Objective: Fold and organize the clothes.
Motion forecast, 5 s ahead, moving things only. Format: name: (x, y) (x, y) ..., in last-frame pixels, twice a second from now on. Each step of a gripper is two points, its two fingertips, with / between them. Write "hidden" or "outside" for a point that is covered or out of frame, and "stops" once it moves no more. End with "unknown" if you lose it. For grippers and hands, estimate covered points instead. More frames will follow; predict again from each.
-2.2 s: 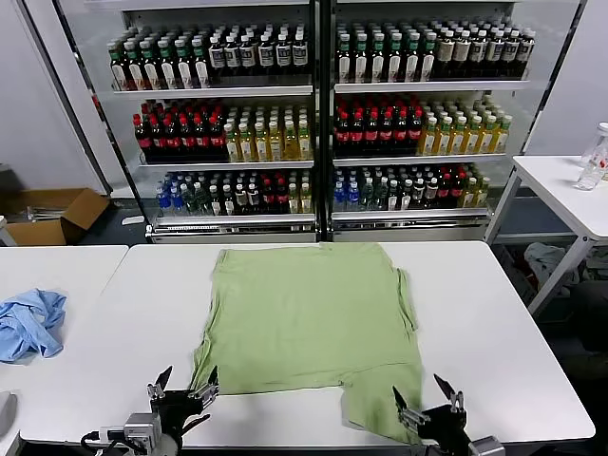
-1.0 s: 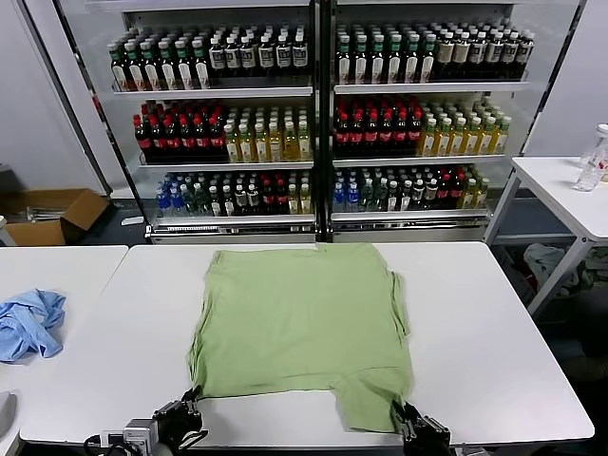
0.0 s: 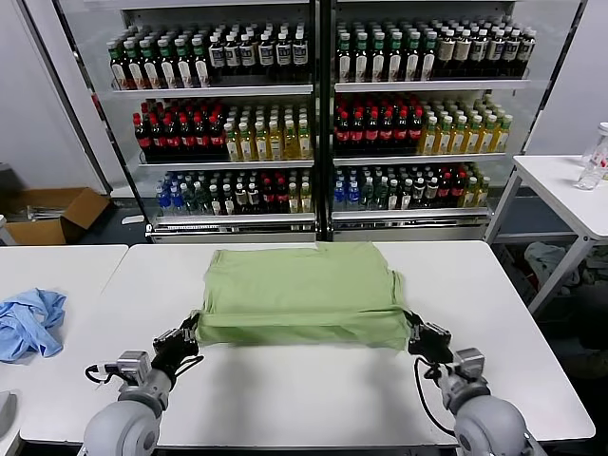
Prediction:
green shirt: (303, 297) (303, 295) (303, 295) (303, 295) (308, 311) (311, 335) (312, 340) stops
robot's left gripper: (197, 313)/(199, 313) (184, 318)/(203, 317) (189, 327)/(215, 327) (204, 328)/(209, 327) (208, 344)/(210, 344) (187, 368)/(195, 368) (165, 329)/(196, 329) (182, 291)/(217, 289) (195, 287)/(227, 285) (204, 296)/(222, 295) (222, 298)/(224, 297)
robot's right gripper: (401, 310)/(396, 311) (418, 312)/(392, 319) (408, 328)/(380, 334) (391, 339)/(384, 341) (401, 361)/(397, 362) (429, 363)/(411, 369) (426, 307)/(390, 317) (405, 264)/(373, 271) (391, 261)/(362, 264) (364, 269)/(351, 270) (356, 271)/(355, 271)

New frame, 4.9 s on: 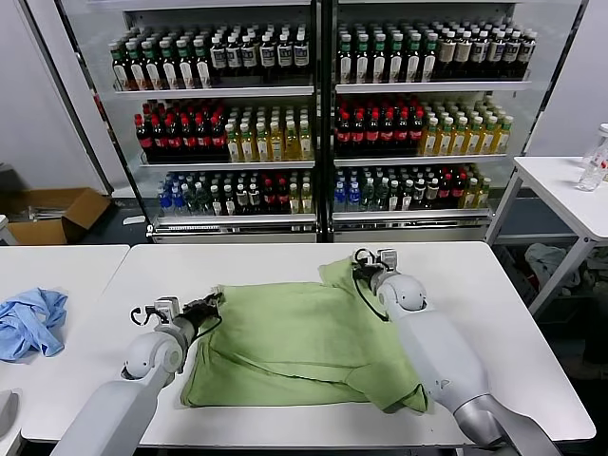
green shirt: (312, 340) (312, 340) (312, 342) (313, 352) (313, 361) (313, 361) (306, 359) (280, 354) (252, 345) (264, 344) (272, 348)
robot's left gripper: (220, 299)/(224, 299) (215, 285)/(217, 284) (215, 286)/(216, 286) (216, 318)/(218, 318) (210, 333)/(224, 334) (195, 343)/(230, 346) (208, 351)/(221, 350) (158, 344)/(161, 343) (167, 291)/(169, 290) (248, 292)/(249, 290) (287, 303)/(295, 299)
robot's right gripper: (357, 272)/(354, 272) (361, 259)/(359, 259) (381, 266)/(379, 266) (409, 304)/(407, 304) (417, 331)/(400, 332) (428, 340)/(392, 344) (431, 337)/(395, 342) (429, 329)/(392, 334) (427, 325)/(390, 331) (426, 319)/(390, 326) (424, 314)/(389, 320)

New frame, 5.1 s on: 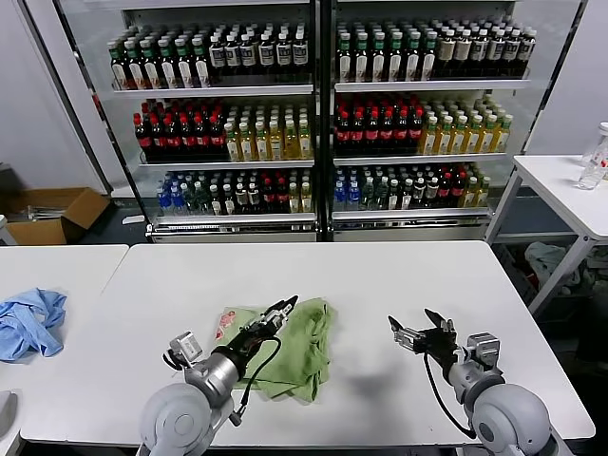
green shirt: (273, 349) (273, 349) (273, 349) (279, 349) (267, 347) (165, 334) (128, 325) (204, 337) (245, 338) (251, 337) (257, 336)
robot's left gripper: (285, 302)/(297, 297) (222, 321)/(254, 316) (215, 342)/(242, 338) (238, 339)/(244, 336) (223, 323)/(224, 321) (110, 306)/(111, 304) (139, 287)/(141, 285) (276, 316)/(280, 315) (276, 293)/(302, 294) (161, 303)/(202, 297) (138, 314)/(181, 306)
robot's right gripper: (423, 313)/(388, 319) (425, 311)/(389, 317) (430, 308)/(394, 314) (434, 308)/(398, 313) (445, 300)/(406, 304) (445, 294)/(407, 297) (443, 289)/(404, 294) (440, 281)/(402, 287) (400, 292)/(365, 298) (325, 321)/(293, 328) (307, 333)/(293, 336)

